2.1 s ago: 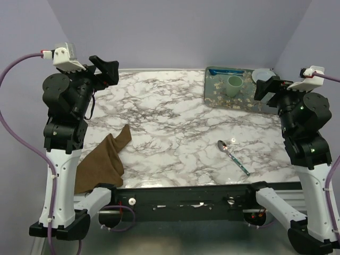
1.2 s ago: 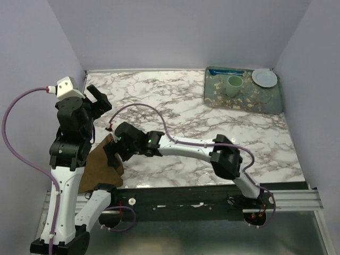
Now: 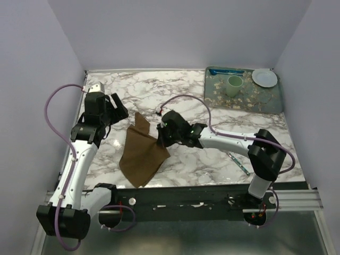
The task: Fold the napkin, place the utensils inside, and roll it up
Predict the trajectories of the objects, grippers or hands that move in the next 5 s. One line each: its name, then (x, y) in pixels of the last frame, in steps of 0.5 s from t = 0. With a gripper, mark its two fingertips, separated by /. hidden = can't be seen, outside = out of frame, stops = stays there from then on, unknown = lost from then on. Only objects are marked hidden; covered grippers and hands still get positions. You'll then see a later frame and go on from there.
brown cloth napkin: (142, 152) (166, 138) (165, 137) (165, 137) (165, 137) (165, 137) (164, 135) (159, 129) (153, 120) (148, 108) (150, 87)
robot's left gripper: (112, 116)/(127, 110) (152, 148)/(163, 150) (173, 160)/(180, 166) (174, 163)/(179, 167) (175, 167)/(177, 168) (174, 156)/(174, 156) (168, 145)/(168, 145) (156, 129)/(156, 129) (110, 79)/(110, 79) (64, 83)/(64, 83) (86, 67)/(86, 67)
robot's right gripper: (158, 142)/(158, 142) (176, 121)/(190, 119) (192, 149)/(205, 148) (191, 152)/(203, 152) (191, 153)/(203, 154) (181, 160)/(190, 160) (173, 156)/(182, 156) (188, 152)/(188, 152) (204, 98)/(204, 98) (220, 104)/(220, 104) (213, 82)/(213, 82)

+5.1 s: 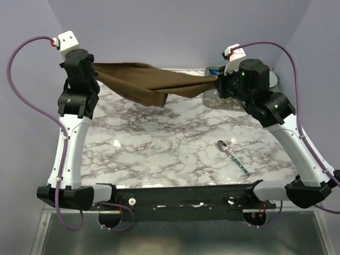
brown cloth napkin: (150, 82) (154, 125) (154, 133) (154, 134) (154, 136) stops
robot's left gripper: (79, 65)/(79, 65) (83, 95)/(83, 95) (77, 105)/(94, 96) (144, 107)/(148, 106) (125, 111)/(131, 108) (89, 143)/(98, 131) (91, 151)/(100, 140) (95, 147)/(98, 143) (96, 136)/(96, 136) (94, 138)/(99, 133) (96, 146)/(102, 139)
robot's right gripper: (215, 82)/(215, 82) (220, 100)/(220, 100) (203, 119)/(219, 115) (158, 155)/(159, 155) (159, 165)/(160, 165) (174, 175)/(175, 174) (173, 175)/(186, 166) (167, 181)/(179, 173) (174, 174)/(174, 174) (169, 164)/(169, 164) (170, 164)/(170, 164)

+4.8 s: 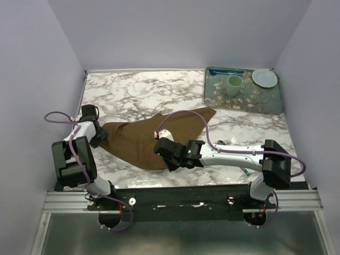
brown cloth napkin: (154, 138) (157, 137) (132, 131) (106, 132) (123, 140) (138, 135) (143, 133) (145, 132) (155, 130) (158, 130) (158, 130)
robot's left gripper: (97, 145)/(103, 139) (97, 142)/(98, 141) (81, 105)/(81, 105) (30, 61)/(30, 61) (134, 91)/(134, 91) (149, 79)/(153, 78) (148, 81)/(163, 79) (127, 127)/(140, 122) (97, 132)/(109, 120) (91, 140)/(101, 129) (88, 133)/(97, 128)
robot's right gripper: (169, 164)/(169, 164) (171, 164)/(171, 164) (155, 152)/(155, 152) (140, 166)/(140, 166) (176, 153)/(176, 153) (193, 145)/(193, 145) (190, 130)/(202, 129) (184, 143)/(191, 142) (197, 130)/(205, 129) (186, 128)/(198, 124) (188, 132)/(199, 129)

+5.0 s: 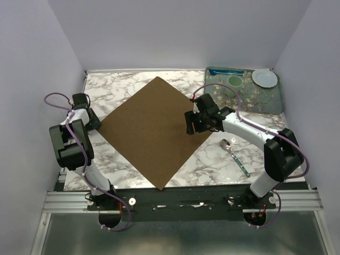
brown cloth napkin: (158, 130) (156, 129) (152, 130) (159, 130) (167, 130) (170, 129) (171, 129) (173, 129) stops
robot's left gripper: (88, 133)/(97, 128) (91, 129)/(97, 126) (92, 128)/(92, 128) (126, 111)/(126, 111) (175, 109)/(175, 109) (187, 111)/(187, 111) (191, 113)/(191, 113) (199, 113)/(199, 113) (204, 113)/(204, 113) (206, 113)/(206, 113) (207, 114)/(207, 114)
robot's right gripper: (188, 132)/(199, 129) (188, 132)/(200, 129) (189, 133)/(200, 130) (199, 126)/(211, 125) (207, 129)/(219, 129) (201, 128)/(211, 131) (202, 119)/(212, 124) (217, 115)/(228, 120) (220, 117)/(231, 123) stops

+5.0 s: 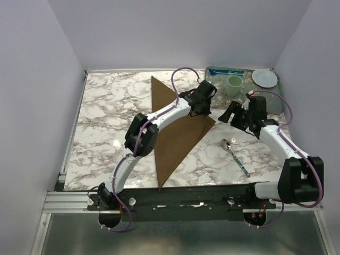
robot's left gripper: (207, 114)/(207, 114) (208, 116)/(208, 116) (209, 117)/(209, 117) (209, 118)/(209, 118) (210, 118)/(210, 118) (211, 120)/(211, 120) (207, 122)/(215, 122) (176, 121)/(176, 121) (163, 163)/(163, 163) (160, 145)/(160, 145) (162, 111)/(162, 111)
robot's right gripper: (220, 119)/(231, 124) (220, 119)/(231, 124) (221, 119)/(232, 124) (220, 119)/(231, 125) (220, 120)/(231, 125) (220, 120)/(231, 125) (220, 121)/(231, 126) (199, 129)/(207, 131) (169, 144)/(174, 144) (160, 149)/(164, 149) (162, 145)/(166, 145)

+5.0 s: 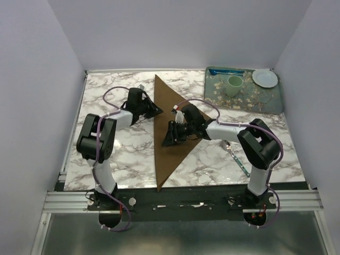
robot's left gripper: (162, 111)/(162, 111) (159, 108)/(159, 108) (159, 107)/(159, 107) (159, 107)/(159, 107) (159, 107)/(159, 107) (159, 107)/(159, 107) (159, 106)/(159, 106) (157, 106)/(159, 104) (150, 95)/(156, 92) (152, 99)/(156, 97) (154, 98)/(154, 98)
robot's right gripper: (162, 145)/(166, 145) (151, 147)/(152, 148) (153, 161)/(154, 161) (155, 171)/(156, 171) (154, 179)/(155, 178) (160, 187)/(161, 186) (158, 189)/(159, 189) (160, 176)/(161, 175) (184, 141)/(187, 141) (186, 135)/(189, 136) (187, 135)/(190, 135)

